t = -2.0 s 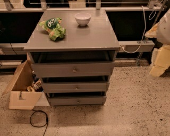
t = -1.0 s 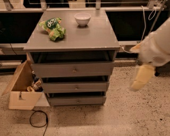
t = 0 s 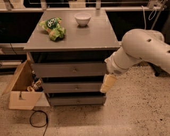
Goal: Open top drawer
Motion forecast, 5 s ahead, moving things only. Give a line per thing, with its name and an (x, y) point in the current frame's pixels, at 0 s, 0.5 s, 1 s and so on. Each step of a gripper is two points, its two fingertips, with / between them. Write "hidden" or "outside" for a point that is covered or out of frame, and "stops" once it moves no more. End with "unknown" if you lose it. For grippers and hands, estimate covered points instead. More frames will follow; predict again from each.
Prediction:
robot gripper: (103, 92)/(105, 61) (98, 89)/(98, 61) (93, 87)/(91, 61) (88, 85)/(85, 60) (86, 83)/(84, 60) (85, 82)/(83, 60) (84, 80)/(83, 61) (85, 77)/(84, 67) (85, 76)/(84, 69) (85, 75)/(84, 70) (85, 76)/(84, 70)

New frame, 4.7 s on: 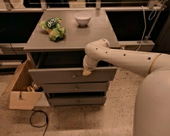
gray drawer: (73, 67) (73, 67) (73, 67) (73, 67) (73, 67) (73, 68) (73, 69) stops
robot gripper: (85, 75)/(84, 71) (85, 77)/(84, 70) (86, 80)/(85, 66) (88, 85)/(87, 63) (89, 85)/(88, 66) (89, 80)/(89, 72) (90, 80)/(89, 75) (90, 82)/(89, 76) (90, 82)/(89, 77) (90, 84)/(90, 74) (91, 90)/(91, 67)

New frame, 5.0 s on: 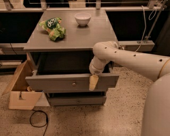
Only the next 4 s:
gray drawer: (72, 71) (72, 71) (72, 72) (72, 73) (72, 75) stops
robot gripper: (91, 90)/(91, 67) (95, 89)/(94, 73) (98, 87)/(97, 80) (99, 89)/(98, 81) (99, 90)/(99, 83) (100, 92)/(99, 83) (101, 93)/(100, 81) (104, 96)/(103, 72) (110, 93)/(110, 64)

